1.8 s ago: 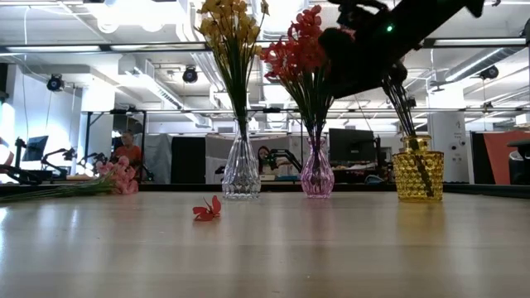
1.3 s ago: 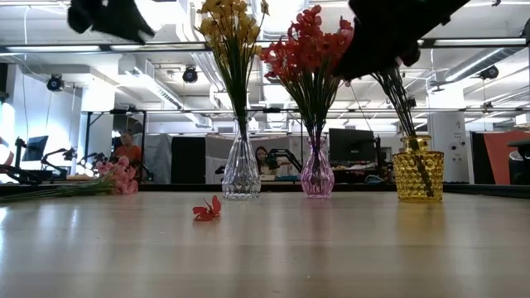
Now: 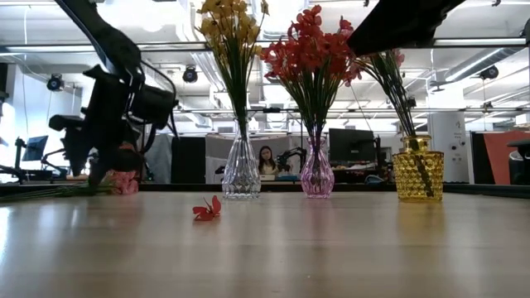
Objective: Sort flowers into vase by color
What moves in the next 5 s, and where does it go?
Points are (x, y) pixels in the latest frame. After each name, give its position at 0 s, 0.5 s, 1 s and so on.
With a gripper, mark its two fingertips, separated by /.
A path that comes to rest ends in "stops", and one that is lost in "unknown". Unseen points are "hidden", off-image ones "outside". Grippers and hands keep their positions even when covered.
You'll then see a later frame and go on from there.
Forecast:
pink flower bunch: (87, 184) (88, 185) (97, 158) (106, 132) (125, 90) (149, 38) (150, 30) (152, 25) (214, 21) (263, 22) (281, 27)
robot's left gripper: (79, 174)/(92, 183) (82, 186)/(91, 194) (84, 188)/(84, 189) (109, 158)/(109, 158) (145, 83)/(145, 83) (161, 33)/(161, 33) outside outside outside outside outside
robot's right gripper: (348, 45)/(354, 53) (346, 42)/(353, 51) (346, 42)/(353, 51) (351, 32)/(356, 42) (352, 30)/(357, 41) (354, 27)/(359, 38) (359, 20)/(362, 32) outside outside outside outside

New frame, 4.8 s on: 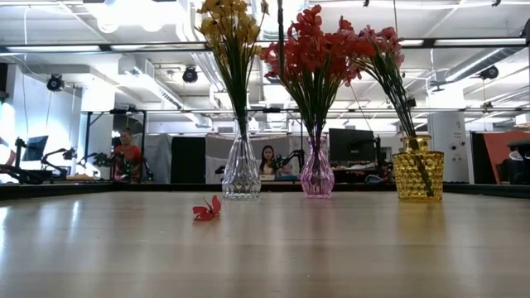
pink flower bunch: (281, 26) (282, 29) (286, 29) (301, 26) (337, 31) (369, 30) (399, 28) (410, 32) (413, 36) (409, 39) (402, 40)
robot's right gripper: outside outside outside outside outside outside outside (403, 3)/(403, 3) (406, 22)/(406, 22) (406, 30)/(406, 30) (401, 39)/(401, 39)

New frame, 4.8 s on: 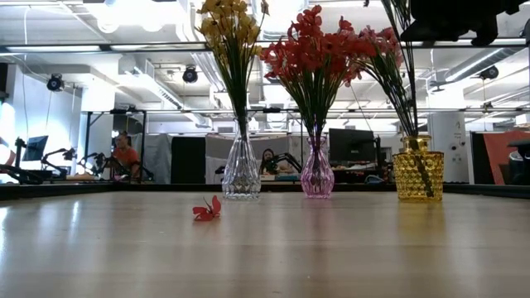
pink flower bunch: (403, 40) (399, 42) (396, 43) (395, 45) (390, 53) (384, 62) (382, 66) stops
robot's left gripper: outside outside outside outside outside outside outside outside outside (146, 12)/(145, 2) (135, 37)/(132, 27)
robot's right gripper: (402, 38)/(402, 38) (400, 41)/(400, 41) (396, 46)/(396, 47) (396, 47)/(396, 47) (393, 46)/(399, 47) (388, 34)/(401, 38) (392, 3)/(404, 9) outside outside outside outside

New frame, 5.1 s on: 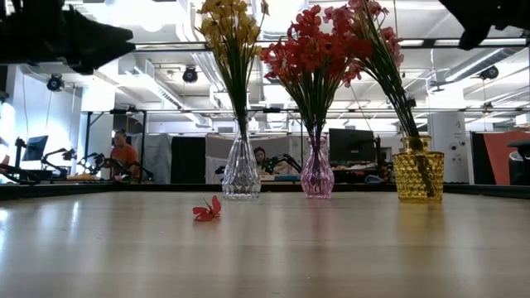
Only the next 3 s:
robot's left gripper: (134, 43)/(131, 33) (135, 77)/(133, 72) (136, 79)/(134, 75) (137, 82)/(135, 78) stops
robot's right gripper: outside (441, 18)/(430, 28) (436, 71)/(426, 80) stops

